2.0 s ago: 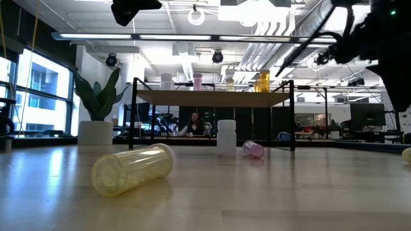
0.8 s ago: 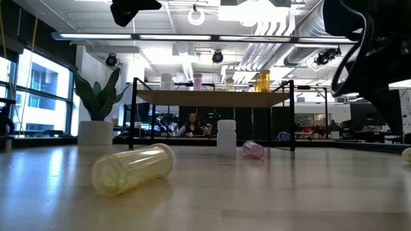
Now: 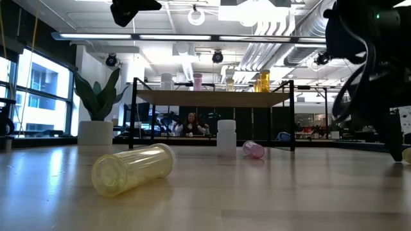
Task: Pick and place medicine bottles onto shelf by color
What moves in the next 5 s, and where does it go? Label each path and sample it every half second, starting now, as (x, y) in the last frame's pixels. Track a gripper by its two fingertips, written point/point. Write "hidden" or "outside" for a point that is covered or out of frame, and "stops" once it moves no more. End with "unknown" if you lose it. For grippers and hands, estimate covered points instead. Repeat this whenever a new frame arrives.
pale yellow medicine bottle: (408, 155) (407, 155) (393, 137) (307, 72) (238, 20) hidden hidden hidden hidden hidden hidden
robot's left gripper: (161, 7)/outside (161, 7)/outside (160, 8)/outside outside outside outside outside outside outside outside outside
robot's right gripper: outside/(403, 162) outside (400, 145)/(389, 145) (291, 68)/(290, 73) outside/(218, 6) outside outside outside outside outside outside

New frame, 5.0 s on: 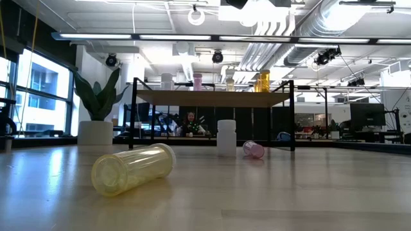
robot's right gripper: outside outside outside outside outside outside/(194, 9) outside/(213, 7) outside outside outside outside

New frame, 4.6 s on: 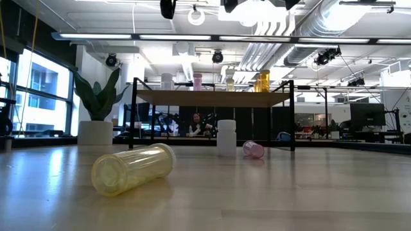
pale yellow medicine bottle: hidden hidden hidden hidden hidden hidden (249, 6) (244, 25) (237, 42) (231, 54) (228, 67)
robot's left gripper: outside outside outside outside (206, 5)/outside (202, 4)/outside outside outside outside outside outside
robot's right gripper: outside outside outside outside outside outside outside (247, 23)/(251, 26) (229, 36)/(234, 39) (219, 47)/(225, 48) (223, 64)/(229, 65)

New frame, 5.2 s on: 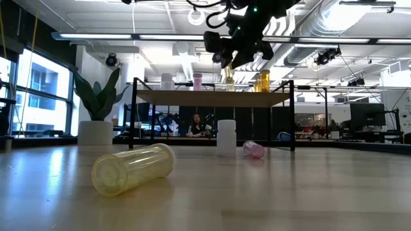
pale yellow medicine bottle: (229, 73) (229, 79) stops
robot's right gripper: (223, 67)/(229, 68) (224, 75)/(229, 75) (224, 78)/(230, 78) (224, 80)/(230, 80) (224, 80)/(230, 80) (223, 80)/(231, 80) (223, 80)/(232, 80) (223, 78)/(231, 79) (221, 76)/(232, 78) (223, 60)/(235, 63) (226, 25)/(236, 33)

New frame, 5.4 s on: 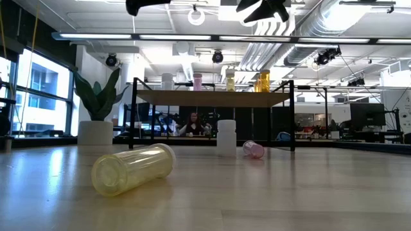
pink medicine bottle: (253, 150) (253, 150) (253, 150) (253, 150) (253, 150) (253, 150) (253, 150) (253, 150) (254, 150) (252, 150) (267, 132)
robot's left gripper: (171, 1)/outside (163, 3)/outside (129, 30)/(129, 14) (125, 40)/(126, 28) (126, 40)/(125, 29) (126, 39)/(125, 29) (126, 39)/(125, 29) (126, 39)/(125, 29) (126, 39)/(125, 29) (126, 39)/(125, 29) (124, 37)/(121, 24)
robot's right gripper: (236, 13)/(244, 22) (251, 19)/(253, 30) (267, 43)/(266, 54) (261, 39)/(267, 55) outside/(239, 9) (235, 50)/(251, 61) (245, 103)/(265, 107) (247, 134)/(267, 134) (247, 153)/(266, 152) (253, 154)/(263, 153) (269, 135)/(278, 135)

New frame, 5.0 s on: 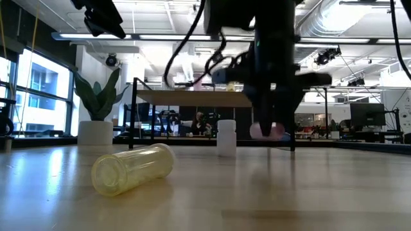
pink medicine bottle: (267, 132) (247, 73) (209, 17) hidden hidden hidden hidden hidden hidden hidden (193, 15)
robot's left gripper: (124, 37)/(121, 24) (128, 34)/(124, 21) (151, 16)/(149, 1) outside outside outside outside outside outside (183, 1)/outside (193, 19)/(196, 16)
robot's right gripper: (269, 135)/(278, 135) (245, 76)/(253, 79) (207, 19)/(213, 25) outside outside outside outside outside outside (213, 7)/(216, 17) outside

